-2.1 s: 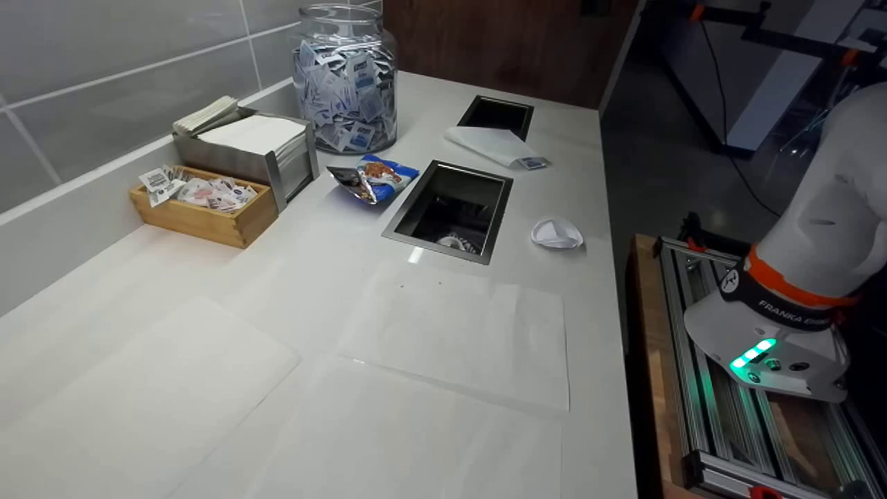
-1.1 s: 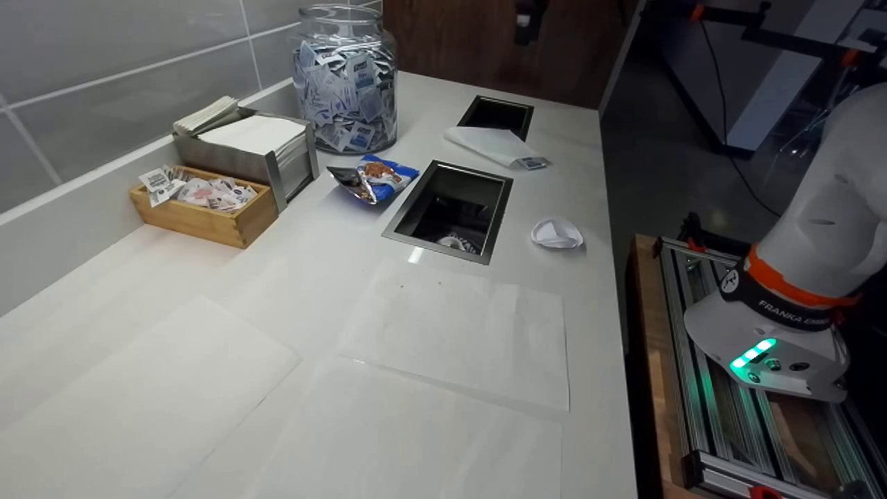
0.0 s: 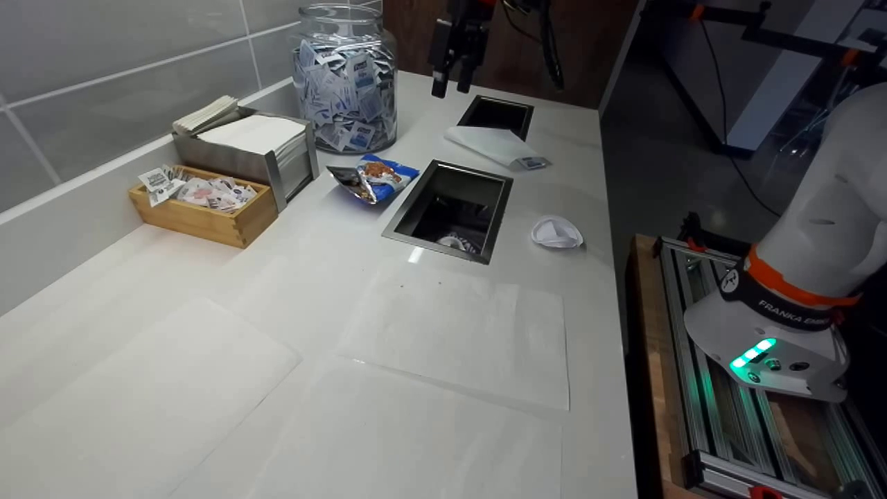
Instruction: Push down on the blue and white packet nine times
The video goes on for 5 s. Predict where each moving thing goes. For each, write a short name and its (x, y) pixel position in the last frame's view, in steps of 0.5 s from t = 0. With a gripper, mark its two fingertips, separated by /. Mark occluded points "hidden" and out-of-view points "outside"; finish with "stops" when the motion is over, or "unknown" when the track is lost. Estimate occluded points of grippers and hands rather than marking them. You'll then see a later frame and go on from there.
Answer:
gripper: (462, 93)/(440, 98) (455, 96)/(429, 100) (430, 113)/(396, 117) (408, 136)/(391, 140) (391, 157)/(390, 157) (378, 173)/(377, 174) (372, 175)/(371, 175) (363, 170)/(363, 170) (357, 174)/(357, 175) (360, 182)/(359, 182) (355, 181)/(355, 182)

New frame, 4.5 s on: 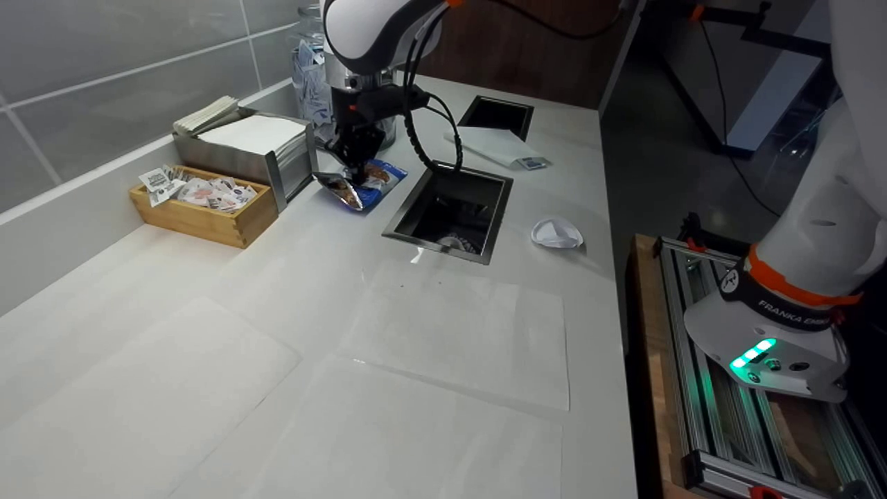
gripper: (360, 182)/(359, 182) (354, 181)/(354, 181) (354, 164)/(353, 164) (370, 156)/(369, 157) (375, 173)/(375, 173) (374, 176)/(374, 176) (370, 172)/(370, 172) (381, 172)/(381, 173) (388, 177)/(388, 177) stops

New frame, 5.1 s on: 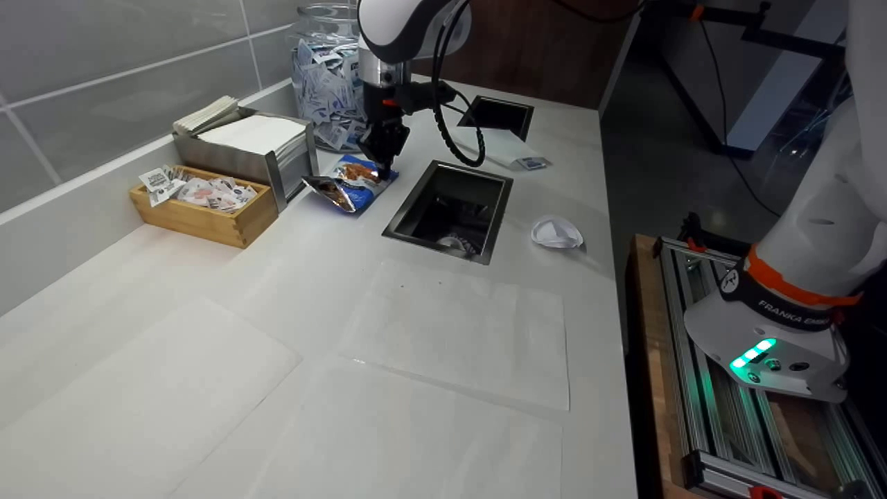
gripper: (385, 178)/(385, 178) (377, 169)/(377, 169) (383, 188)/(383, 189) (377, 189)/(377, 189) (367, 177)/(367, 177) (363, 172)/(363, 172) (360, 184)/(359, 184) (357, 186)/(357, 186) (366, 189)/(366, 190) (362, 186)/(362, 186) (346, 148)/(346, 148)

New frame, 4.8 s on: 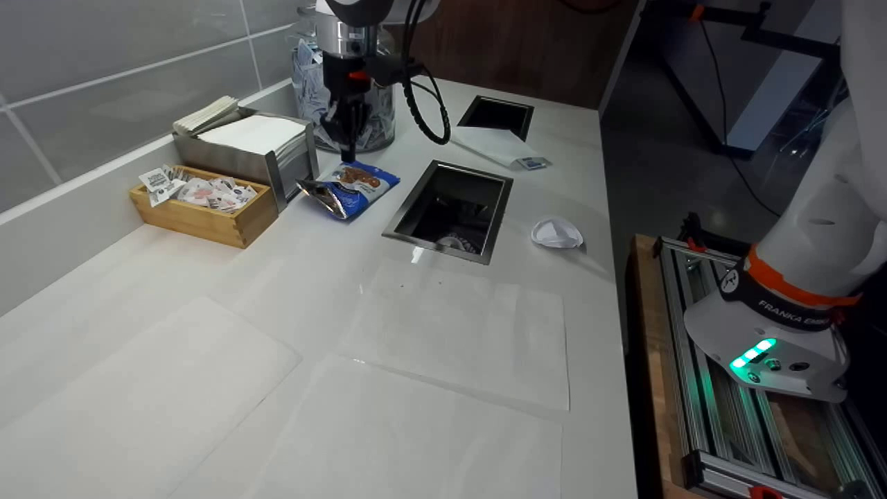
gripper: (350, 161)/(350, 161) (347, 148)/(347, 148) (355, 166)/(354, 166) (358, 174)/(357, 174) (351, 167)/(351, 168) (343, 168)/(343, 168) (350, 183)/(349, 183) (349, 176)/(348, 177) (362, 167)/(362, 167) (377, 181)/(376, 181) (376, 180)/(376, 181)

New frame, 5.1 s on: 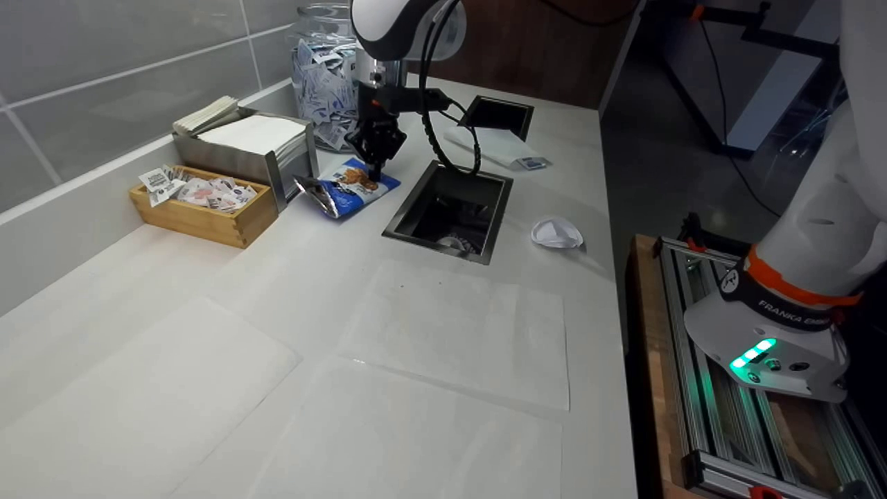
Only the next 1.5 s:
gripper: (376, 180)/(375, 180) (370, 164)/(361, 166) (374, 145)/(342, 151) (374, 136)/(333, 142)

